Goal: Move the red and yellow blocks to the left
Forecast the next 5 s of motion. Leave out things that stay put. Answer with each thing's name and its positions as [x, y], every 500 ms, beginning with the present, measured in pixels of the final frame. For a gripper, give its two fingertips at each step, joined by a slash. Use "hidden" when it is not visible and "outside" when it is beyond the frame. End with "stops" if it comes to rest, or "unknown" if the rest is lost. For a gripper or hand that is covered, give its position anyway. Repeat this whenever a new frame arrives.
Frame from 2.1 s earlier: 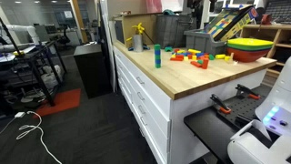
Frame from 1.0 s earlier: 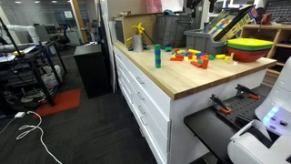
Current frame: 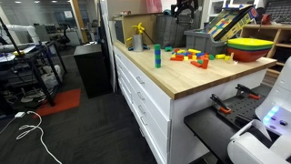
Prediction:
gripper: [192, 19]/[178, 23] [194, 28]/[181, 32] [198, 36]/[185, 40] [199, 38]/[187, 42] [199, 46]/[187, 50] [197, 51]/[184, 52] [196, 53]/[185, 54] [195, 54]/[187, 55] [192, 56]/[188, 56] [191, 53]/[187, 54] [190, 50]/[185, 51]

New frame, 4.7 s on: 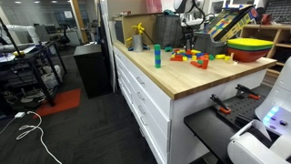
short red block: [188, 52] [184, 52] [180, 52] [176, 54] [173, 56] [172, 59] [171, 60] [169, 59] [167, 59] [169, 60] [170, 62]
gripper: [191, 51]/[187, 51] [188, 52]/[184, 53] [183, 54]/[178, 55] [179, 56]/[174, 57] [176, 58]/[171, 58] [174, 58]/[169, 59] [174, 59]/[169, 60] [172, 58]/[168, 58] [169, 58]/[166, 58] [170, 61]/[167, 60] [174, 62]/[169, 61]

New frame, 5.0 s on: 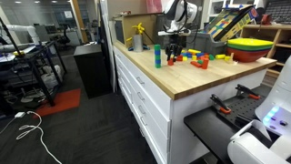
gripper: [174, 62]/[169, 61] [180, 57]/[170, 55] [192, 53]/[179, 54] [193, 53]/[179, 55] [188, 54]/[176, 55] [182, 57]/[172, 59] [182, 59]/[172, 61] stops

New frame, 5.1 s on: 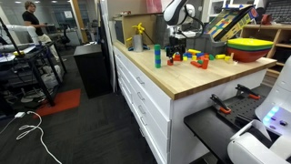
gripper: [181, 60]/[172, 63] [180, 59]/[171, 62] [180, 58]/[171, 61] [184, 55]/[174, 57] [191, 54]/[180, 56] [195, 55]/[183, 57] [198, 55]/[186, 56] [202, 55]/[189, 56] stops

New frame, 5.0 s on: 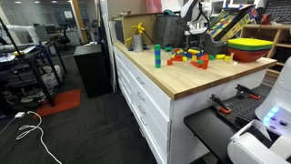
small yellow block: [194, 57] [194, 57] [193, 57] [193, 55] [192, 53] [188, 52] [183, 50] [178, 50] [174, 51] [171, 52] [171, 55]
gripper: [200, 56]/[188, 57] [198, 57]/[187, 57] [195, 58]/[191, 59] [195, 57]/[191, 57] [194, 53]/[191, 54] [190, 52]/[186, 53] [185, 51]/[181, 52] [181, 51]/[177, 51] [176, 52]/[172, 52] [173, 53]/[169, 54] [173, 56]/[169, 56]

